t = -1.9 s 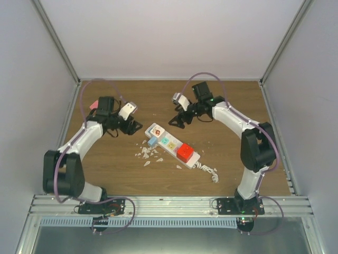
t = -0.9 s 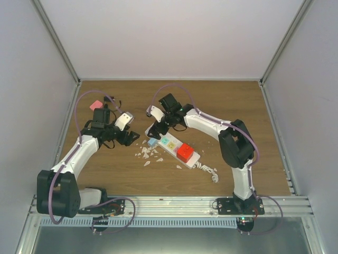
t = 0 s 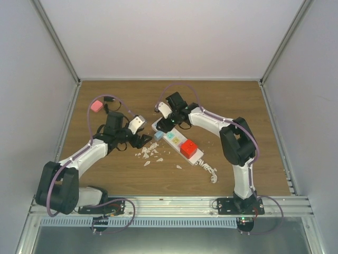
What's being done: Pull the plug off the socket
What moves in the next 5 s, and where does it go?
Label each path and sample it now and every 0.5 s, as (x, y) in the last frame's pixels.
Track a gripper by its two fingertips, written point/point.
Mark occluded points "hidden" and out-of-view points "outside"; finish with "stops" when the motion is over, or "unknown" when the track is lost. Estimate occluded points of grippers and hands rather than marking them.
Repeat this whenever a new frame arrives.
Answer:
white power strip: (177, 142) (182, 140) (186, 140) (187, 141) stops
light blue plug: (158, 136) (163, 132) (166, 133) (167, 134) (168, 135) (167, 142) (164, 143) (150, 135) (129, 124) (109, 113) (105, 120)
white cube adapter: (164, 126) (168, 123) (173, 124) (174, 125) (175, 126) stops
red cube adapter: (189, 149) (192, 147) (196, 147) (197, 148) (199, 149) (201, 148) stops
robot's left gripper: (143, 129)/(152, 138) (156, 129)/(163, 138) (163, 131)/(170, 140) (163, 133)/(170, 141) (165, 136)/(168, 140) (163, 141)/(166, 145) (163, 146)/(166, 150) (145, 134)/(148, 137) (128, 129)/(131, 130) (106, 116)/(109, 116) (102, 124)/(105, 123)
robot's right gripper: (158, 128)/(165, 120) (162, 126)/(169, 118) (165, 127)/(172, 119) (168, 128)/(175, 121) (168, 128)/(175, 121) (168, 131)/(174, 123) (170, 129)/(177, 121) (172, 132)/(180, 122) (170, 131)/(179, 119) (173, 124)/(183, 111) (179, 125)/(188, 112)

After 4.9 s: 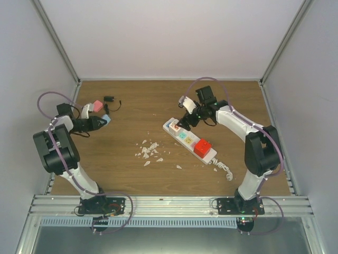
white power strip: (190, 141) (190, 141) (190, 141) (190, 141) (190, 141) (186, 143) (183, 145) (183, 145) (183, 145) (182, 146) (179, 147)
white cube adapter: (176, 126) (176, 126) (176, 126) (176, 126) (176, 126) (171, 132) (168, 137) (167, 138) (167, 138) (166, 140) (163, 142)
robot's left gripper: (103, 123)/(106, 122) (102, 127)/(105, 126) (97, 126)/(105, 123) (91, 118)/(102, 116) (93, 116)/(105, 117) (100, 116)/(112, 119) (122, 118)/(131, 128) (153, 126)/(154, 143) (169, 126)/(166, 143) (170, 132)/(167, 144) (165, 136)/(162, 147)
robot's right gripper: (178, 125)/(187, 111) (183, 131)/(192, 118) (187, 138)/(196, 125) (186, 137)/(195, 124) (178, 136)/(186, 123) (167, 139)/(171, 125) (163, 144)/(163, 126) (185, 149)/(187, 132) (195, 157)/(197, 139) (197, 157)/(199, 141) (195, 153)/(195, 142)

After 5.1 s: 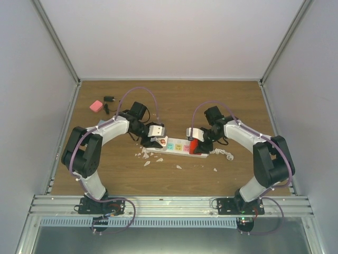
white cube adapter: (162, 143) (160, 144) (158, 144) (163, 138) (159, 137) (145, 126) (130, 121) (103, 125) (87, 134) (85, 139) (86, 141)
robot's left gripper: (164, 136)/(162, 147) (162, 137)/(161, 148) (161, 137)/(160, 149) (164, 131)/(163, 143) (159, 130)/(159, 141) (144, 119)/(146, 130) (129, 113)/(133, 124) (101, 116)/(106, 128) (87, 127)/(90, 137) (83, 135)/(85, 144) (87, 136)/(89, 145)
robot's right gripper: (194, 152)/(194, 141) (194, 152)/(193, 141) (192, 152)/(192, 141) (192, 152)/(192, 141) (192, 152)/(192, 141) (193, 152)/(194, 137) (190, 143)/(191, 126) (188, 139)/(189, 121) stops

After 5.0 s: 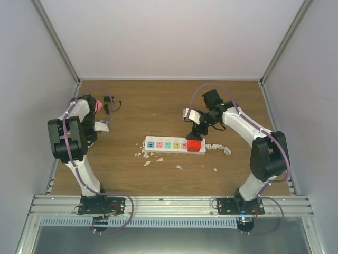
robot's left gripper: (87, 136)/(89, 145) (90, 136)/(92, 146) (93, 129)/(98, 142) (108, 113)/(113, 127) (149, 104)/(151, 122) (178, 129)/(177, 148) (189, 133)/(187, 151) (192, 134)/(190, 151) (194, 137)/(193, 152) (195, 137)/(194, 150) (195, 138)/(195, 150)
robot's right gripper: (187, 138)/(189, 122) (187, 137)/(189, 120) (186, 136)/(189, 119) (190, 131)/(193, 113) (203, 127)/(208, 110) (217, 140)/(223, 124) (219, 147)/(222, 130) (211, 149)/(212, 131) (205, 152)/(204, 135) (202, 156)/(201, 139) (202, 154)/(201, 140)

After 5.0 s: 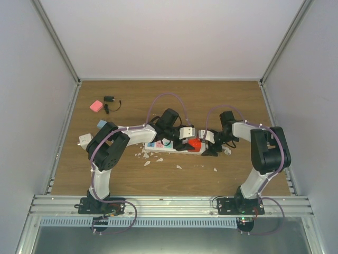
white power strip: (175, 145) (174, 145) (166, 144) (162, 145) (161, 146) (158, 147) (152, 149) (148, 149) (146, 150) stops
red cube adapter: (194, 144) (193, 143) (185, 143) (181, 144) (179, 146) (176, 147) (171, 149) (166, 148) (165, 149) stops
robot's left gripper: (195, 138)/(195, 150) (194, 137)/(193, 149) (185, 137)/(184, 149) (180, 139)/(179, 151) (180, 140)/(178, 151) (177, 142)/(175, 153) (171, 142)/(169, 154) (167, 143)/(165, 155) (165, 143)/(164, 155) stops
robot's right gripper: (202, 154)/(201, 140) (200, 152)/(200, 136) (194, 144)/(194, 127) (188, 145)/(189, 128) (181, 156)/(184, 139) (176, 156)/(181, 139) (172, 159)/(175, 141) (169, 159)/(169, 141) (168, 159)/(168, 143) (168, 161)/(169, 143) (170, 161)/(170, 144)

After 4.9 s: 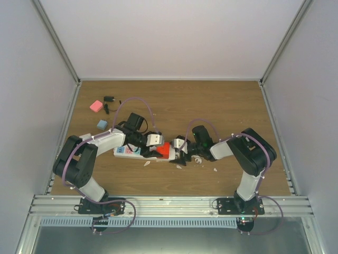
red cube adapter: (163, 150) (163, 149) (163, 146) (154, 142) (140, 136) (125, 137) (105, 149) (91, 160) stops
robot's left gripper: (163, 144)/(162, 156) (163, 144)/(162, 155) (163, 140)/(162, 152) (153, 136)/(153, 148) (138, 129)/(140, 141) (124, 130)/(128, 141) (103, 142)/(106, 153) (88, 154)/(92, 163) (90, 156)/(94, 165) (94, 149)/(102, 162) (98, 115)/(111, 129)
robot's right gripper: (170, 162)/(170, 144) (170, 161)/(170, 145) (170, 161)/(170, 145) (170, 161)/(170, 145) (169, 160)/(169, 142) (168, 158)/(167, 141) (167, 155)/(167, 137) (167, 153)/(167, 135) (167, 153)/(168, 135) (165, 148)/(166, 129) (157, 154)/(157, 136)

